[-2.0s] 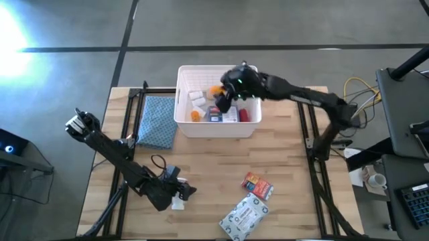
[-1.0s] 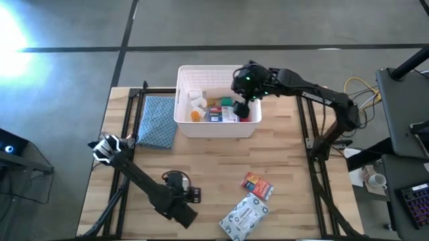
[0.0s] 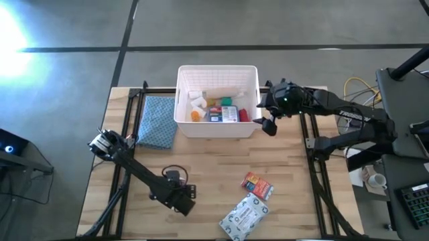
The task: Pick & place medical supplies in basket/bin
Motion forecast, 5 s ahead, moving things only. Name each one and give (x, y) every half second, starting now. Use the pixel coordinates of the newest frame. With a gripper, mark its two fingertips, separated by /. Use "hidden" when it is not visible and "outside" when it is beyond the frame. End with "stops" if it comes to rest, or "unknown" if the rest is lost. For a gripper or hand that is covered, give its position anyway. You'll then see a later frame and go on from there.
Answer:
large white medicine bottle: (182, 192) (182, 189) (203, 129) (208, 99) (223, 104) (217, 98) stops
red medicine box: (257, 186) (257, 186) (257, 186) (257, 186) (257, 186) (257, 186) (257, 186) (256, 183) (253, 174) (249, 166) (247, 165)
robot's left gripper: (171, 192)/(185, 192) (177, 189)/(189, 189) (201, 117)/(213, 118) (191, 75)/(207, 76) (209, 115)/(224, 121) (209, 163)/(222, 172) (205, 191)/(214, 202) (199, 198)/(207, 210) (198, 197)/(206, 208) (198, 197)/(206, 208) (201, 194)/(210, 202)
robot's right gripper: (253, 121)/(256, 108) (255, 126)/(256, 112) (269, 123)/(271, 110) (278, 132)/(281, 120) (269, 142)/(270, 131) (262, 166)/(261, 155) (265, 182)/(268, 172) (254, 190)/(259, 180) (249, 184)/(254, 173) (241, 168)/(247, 159) (251, 175)/(255, 164)

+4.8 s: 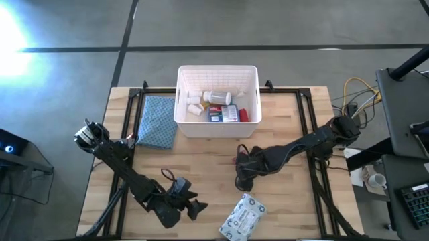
red medicine box: (247, 165) (247, 165) (247, 165) (245, 167) (242, 170) (239, 169) (236, 168) (236, 168) (237, 170) (238, 173) (241, 174)
robot's left gripper: (199, 196)/(208, 204) (208, 181)/(218, 186) (218, 182)/(229, 181) (233, 169)/(245, 168) (230, 167)/(241, 166) (231, 163)/(242, 161) (233, 159)/(243, 157) (233, 161)/(244, 159) (233, 165)/(244, 163) stops
robot's right gripper: (240, 176)/(246, 165) (262, 171)/(265, 161) (256, 169)/(260, 161) (248, 167)/(252, 162) (246, 172)/(249, 168) (244, 170)/(248, 166) (240, 172)/(242, 167) (239, 167)/(241, 162) (241, 167)/(243, 161) (242, 173)/(245, 168) (246, 176)/(248, 171)

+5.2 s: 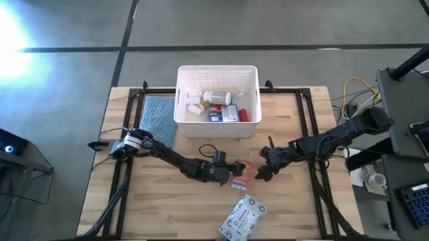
red medicine box: (241, 175) (243, 176) (240, 175) (237, 177) (236, 179) (231, 180) (212, 150) (226, 90) (230, 104) stops
robot's left gripper: (235, 165)/(245, 165) (234, 175)/(245, 175) (233, 175)/(244, 175) (233, 177)/(243, 179) (232, 181)/(243, 184) (229, 192)/(238, 195) (221, 202)/(230, 207) (213, 215)/(219, 221) (208, 223)/(213, 231) (211, 220)/(216, 230) (215, 226)/(220, 234)
robot's right gripper: (255, 178)/(259, 174) (248, 174)/(254, 172) (241, 172)/(246, 169) (237, 178)/(240, 173) (234, 181)/(238, 177) (232, 178)/(232, 178) (215, 152)/(216, 151) (226, 88)/(229, 85) (237, 144)/(240, 130) (270, 215)/(266, 202) (261, 228)/(254, 217)

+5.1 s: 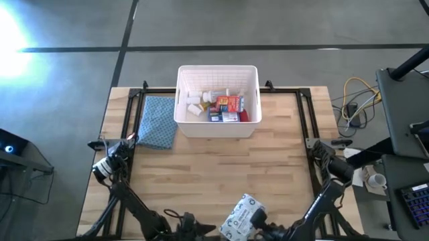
white packet with blue pattern: (243, 218) (240, 216) (230, 205) (225, 186) (221, 144) (219, 93) (221, 100) (220, 103) (218, 110) (218, 114) (218, 114)
robot's left gripper: (216, 227)/(221, 236) (220, 231)/outside (219, 229)/outside (195, 201)/(203, 211) (188, 186)/(198, 196) (191, 166)/(202, 167) (191, 156)/(202, 159) (190, 157)/(199, 166) (180, 154)/(178, 162) (171, 155)/(162, 170) (163, 155)/(152, 168)
robot's right gripper: (259, 231)/(251, 221) (248, 231)/(241, 223) (235, 216)/(234, 214) (227, 201)/(227, 201) (227, 155)/(227, 155) (220, 92)/(220, 92) (219, 100)/(219, 100) (222, 93)/(222, 93) (215, 91)/(219, 84) (215, 92)/(218, 83) (211, 131)/(212, 122)

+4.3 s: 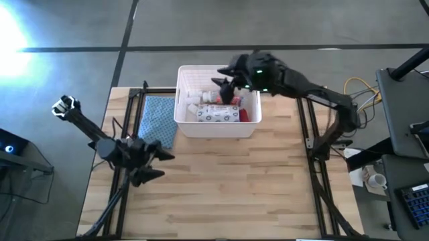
robot's left gripper: (175, 158)/(166, 173) (166, 156)/(154, 169) (160, 156)/(147, 170) (160, 156)/(147, 170) (163, 157)/(150, 170) (160, 148)/(150, 166) (165, 157)/(154, 172) (168, 161)/(158, 172) (167, 136)/(161, 146) (171, 138)/(167, 147) (173, 139)/(171, 149)
robot's right gripper: (211, 80)/(216, 73) (214, 124)/(215, 115) (212, 138)/(213, 129) (224, 161)/(220, 153) (256, 158)/(250, 149) (263, 162)/(257, 155) (262, 150)/(258, 143) (260, 146)/(257, 140) stops

